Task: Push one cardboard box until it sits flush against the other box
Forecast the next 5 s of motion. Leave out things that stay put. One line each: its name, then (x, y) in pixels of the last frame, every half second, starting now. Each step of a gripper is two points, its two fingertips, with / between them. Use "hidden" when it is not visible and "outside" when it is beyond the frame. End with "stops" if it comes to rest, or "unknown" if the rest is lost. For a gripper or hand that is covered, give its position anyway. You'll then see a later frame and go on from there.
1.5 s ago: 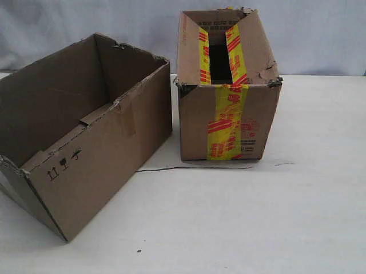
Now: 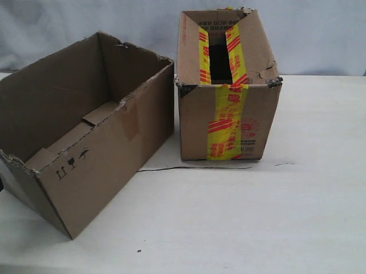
open cardboard box: (83, 127) (88, 124) (92, 122) (103, 112) (119, 98) (124, 91) stops
black gripper: outside (19, 154)/(19, 192) (30, 158)/(25, 197) (64, 149)/(55, 182) (107, 130)/(98, 153) (103, 127)/(99, 151) (70, 133)/(67, 167) (37, 139)/(36, 184) outside outside outside

